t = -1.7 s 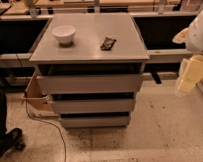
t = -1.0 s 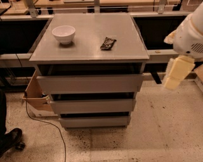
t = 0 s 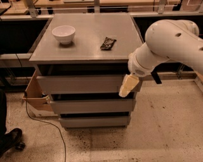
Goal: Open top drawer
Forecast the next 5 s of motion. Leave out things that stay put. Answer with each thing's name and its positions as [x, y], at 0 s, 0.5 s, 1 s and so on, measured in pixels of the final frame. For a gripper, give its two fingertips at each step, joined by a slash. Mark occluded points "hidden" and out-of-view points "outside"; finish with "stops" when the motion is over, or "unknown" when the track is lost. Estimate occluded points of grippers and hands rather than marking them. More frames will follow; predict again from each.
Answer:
gray drawer: [90, 79] [90, 79] [90, 79] [90, 79] [90, 79] [90, 79] [90, 79] [90, 80] [90, 83] [90, 85] [90, 85]
robot gripper: [129, 57]/[122, 96] [126, 62]/[118, 99] [120, 69]/[113, 104] [115, 74]/[108, 107] [112, 74]/[105, 106] [110, 72]/[103, 103] [108, 71]/[102, 99] [108, 76]/[104, 96] [107, 84]/[106, 90] [106, 86]/[105, 93] [106, 87]/[105, 92]

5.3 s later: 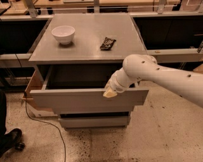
gray drawer: [89, 87] [89, 87] [89, 88] [89, 90] [89, 90] [89, 90] [89, 90] [89, 91] [89, 91] [89, 99] [89, 101]
robot gripper: [105, 89]/[104, 96] [105, 90]/[104, 99] [104, 91]/[104, 108] [104, 98]/[108, 130] [103, 103]/[110, 139] [106, 92]/[112, 128] [107, 88]/[111, 123] [108, 92]/[110, 125] [109, 95]/[108, 126] [108, 109]/[108, 122] [107, 113]/[107, 121]

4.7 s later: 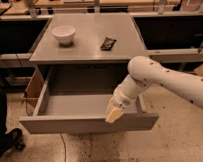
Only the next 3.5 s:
robot gripper: [107, 113]/[108, 121] [106, 114]/[107, 121] [105, 114]/[106, 121] [106, 109]/[108, 127] [107, 104]/[110, 133] [109, 99]/[113, 136] [123, 89]/[124, 125] [134, 81]/[133, 116]

